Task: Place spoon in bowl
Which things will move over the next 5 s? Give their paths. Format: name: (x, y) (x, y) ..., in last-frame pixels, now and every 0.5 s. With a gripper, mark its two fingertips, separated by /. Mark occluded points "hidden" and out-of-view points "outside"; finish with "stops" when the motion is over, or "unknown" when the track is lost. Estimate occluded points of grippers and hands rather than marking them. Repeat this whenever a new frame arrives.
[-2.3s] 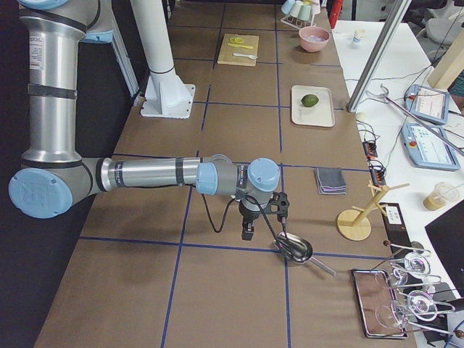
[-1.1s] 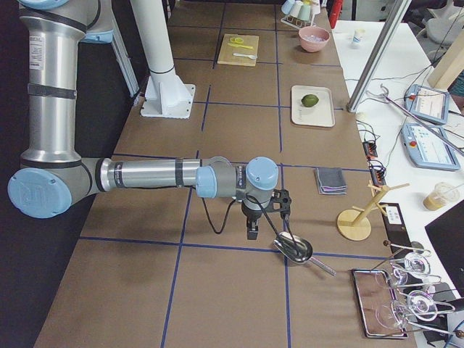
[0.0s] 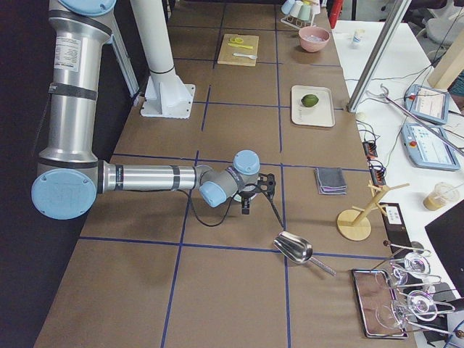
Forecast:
light green bowl: (244, 191) (248, 171) (251, 151) (255, 131) (255, 118) (256, 104) (256, 99) stops
robot's left gripper: outside outside outside outside outside outside/(258, 0) outside/(258, 0) (259, 1)/(257, 5) (256, 27)/(253, 30) (253, 43)/(248, 49) (250, 48)/(245, 54)
robot's right gripper: (247, 190)/(247, 210) (245, 196)/(244, 206) (248, 184)/(248, 185) (253, 136)/(253, 137) (251, 111)/(251, 112) (254, 107)/(253, 107) (255, 107)/(254, 109) (260, 94)/(257, 104) (282, 90)/(276, 108) (288, 117)/(283, 138) (287, 130)/(285, 150)

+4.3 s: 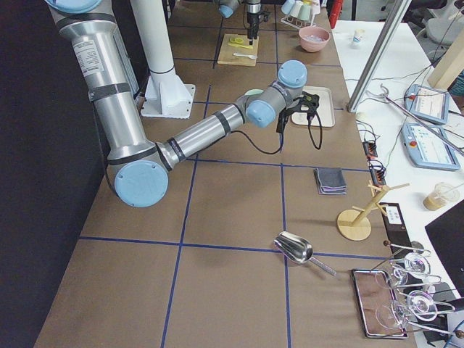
white plastic spoon: (246, 56) (246, 56) (246, 56) (246, 56) (246, 56) (246, 56) (246, 56) (246, 68) (246, 81) (246, 92) (249, 96)
robot's left gripper: (255, 39)/(251, 44) (251, 47)/(246, 53) (250, 49)/(244, 55) (249, 51)/(244, 56) (248, 53)/(243, 58) (247, 55)/(244, 58) (246, 57)/(245, 58) (249, 68)/(249, 69) (248, 86)/(248, 87) (250, 93)/(249, 94) (251, 93)/(250, 96)
robot's right gripper: (286, 108)/(280, 128) (288, 127)/(285, 147) (285, 132)/(283, 152) (284, 133)/(282, 152) (284, 133)/(282, 152) (284, 133)/(282, 152) (284, 133)/(282, 152) (283, 132)/(282, 152) (283, 131)/(281, 150) stops

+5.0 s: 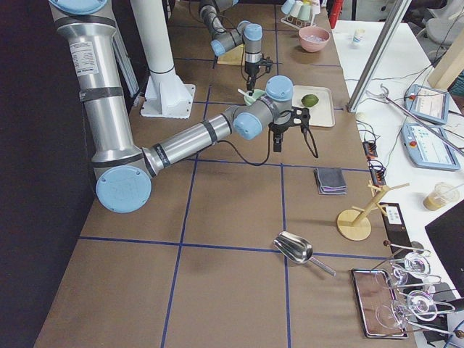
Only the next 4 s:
robot's left gripper: (251, 93)/(250, 96) (258, 82)/(255, 89) (264, 55)/(262, 61) (268, 26)/(264, 31) (262, 2)/(259, 7) outside stops
robot's right gripper: (280, 130)/(278, 150) (277, 137)/(275, 156) (270, 157)/(269, 177) (265, 178)/(263, 200) (255, 195)/(254, 217) (250, 198)/(248, 221) stops

